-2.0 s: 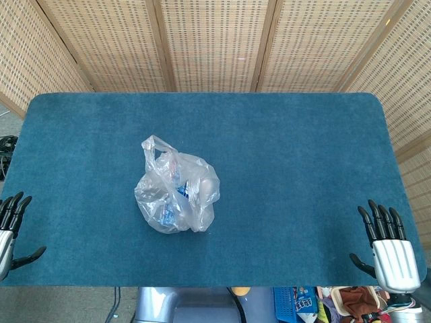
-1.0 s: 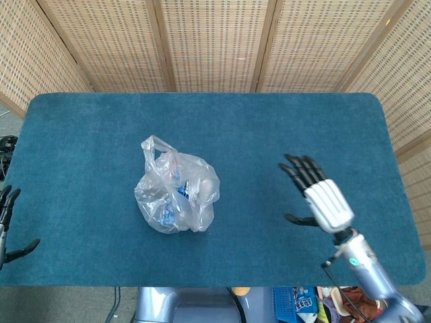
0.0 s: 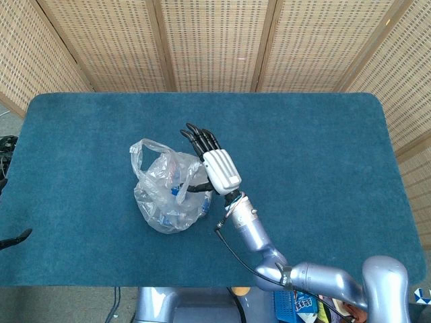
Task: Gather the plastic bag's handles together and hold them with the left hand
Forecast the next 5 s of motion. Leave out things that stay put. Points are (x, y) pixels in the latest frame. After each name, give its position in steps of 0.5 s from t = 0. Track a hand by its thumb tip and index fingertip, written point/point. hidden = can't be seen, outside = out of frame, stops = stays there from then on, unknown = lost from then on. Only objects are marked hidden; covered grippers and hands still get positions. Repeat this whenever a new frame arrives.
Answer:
clear plastic bag with items: (172, 190) (173, 189) (174, 189) (177, 189) (179, 189) (180, 190) stops
left robot hand: (32, 229)/(7, 179) (33, 229)/(9, 179) (35, 229)/(13, 179) (52, 225)/(33, 173) (87, 213)/(78, 167) (123, 197)/(126, 170) (149, 186)/(157, 169) (165, 180)/(176, 165) (165, 183)/(181, 171) (158, 194)/(175, 190) (155, 198)/(184, 189)
right robot hand: (183, 188)/(181, 131) (185, 171)/(193, 114) (194, 155)/(201, 106) (213, 149)/(208, 113) (220, 160)/(210, 125) (219, 167)/(208, 133) (218, 172)/(206, 138) (217, 176)/(204, 142) (218, 178)/(205, 144) (223, 176)/(212, 143) (226, 176)/(214, 142)

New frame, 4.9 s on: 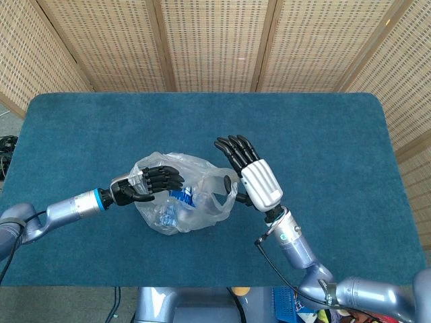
left robot hand: (154, 197)/(182, 189) (160, 202)/(193, 189) (176, 228)/(203, 199) (188, 229)/(209, 196) (195, 231)/(210, 195) (196, 228)/(211, 194) (203, 234)/(222, 196) (212, 231)/(227, 193) (221, 229)/(236, 189) (227, 229)/(243, 187) (229, 228)/(248, 181)
right robot hand: (226, 176)/(215, 142) (224, 176)/(211, 143) (211, 176)/(195, 142) (206, 178)/(189, 144) (207, 178)/(191, 145) (207, 180)/(191, 146) (200, 179)/(180, 148) (191, 184)/(170, 152) (184, 189)/(162, 156) (181, 189)/(159, 156) (179, 190)/(156, 157)

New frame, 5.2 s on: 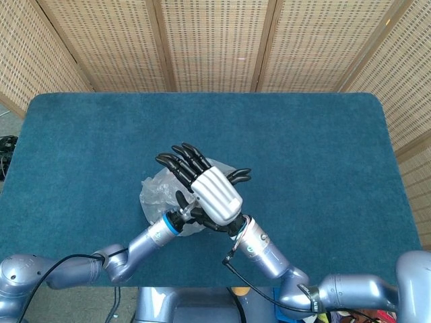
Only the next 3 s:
clear plastic bag with items: (183, 195) (183, 193) (185, 194) (184, 193) (182, 192) (179, 190) (178, 188)
left robot hand: (229, 228)/(251, 178) (232, 219)/(243, 160) (232, 219)/(242, 158) (230, 220)/(236, 159) (223, 217)/(232, 164) (215, 203)/(218, 178) (210, 194)/(191, 192)
right robot hand: (178, 191)/(156, 159) (194, 210)/(178, 155) (228, 213)/(219, 157) (267, 220)/(264, 169) (305, 216)/(310, 168) (330, 215)/(341, 170) (337, 221)/(353, 176)

